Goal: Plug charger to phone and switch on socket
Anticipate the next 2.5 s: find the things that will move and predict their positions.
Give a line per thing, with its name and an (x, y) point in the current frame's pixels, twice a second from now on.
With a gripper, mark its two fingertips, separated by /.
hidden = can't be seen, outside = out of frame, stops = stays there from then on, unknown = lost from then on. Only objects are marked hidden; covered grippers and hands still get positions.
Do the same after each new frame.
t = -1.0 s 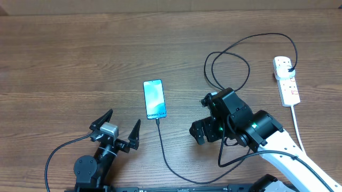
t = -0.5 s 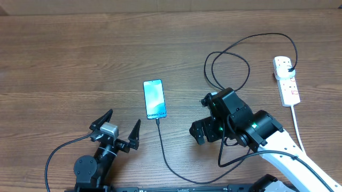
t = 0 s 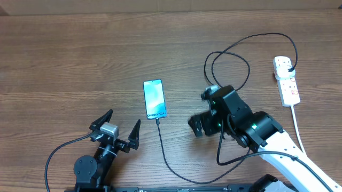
robot's right gripper: (190, 122)/(214, 113) (211, 90)/(236, 85) (237, 101)/(262, 100) (238, 109)/(262, 108) (234, 110)/(258, 108) (234, 111)/(258, 107)

